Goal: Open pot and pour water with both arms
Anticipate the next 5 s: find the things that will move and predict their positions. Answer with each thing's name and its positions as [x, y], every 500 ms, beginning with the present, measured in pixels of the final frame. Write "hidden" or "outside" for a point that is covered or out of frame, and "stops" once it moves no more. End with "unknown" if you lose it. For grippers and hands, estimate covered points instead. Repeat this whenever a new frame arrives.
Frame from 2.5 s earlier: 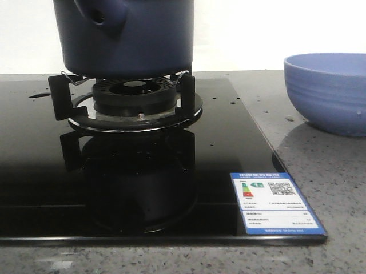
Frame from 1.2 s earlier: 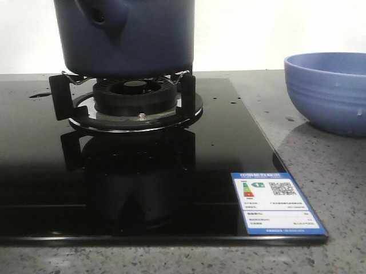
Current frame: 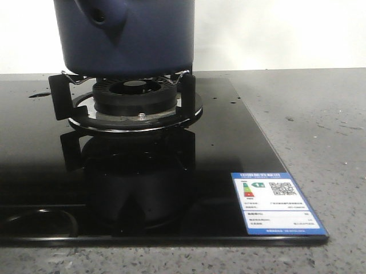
light blue bowl: hidden hidden hidden hidden hidden hidden hidden hidden [338, 66] [337, 79] [337, 87]

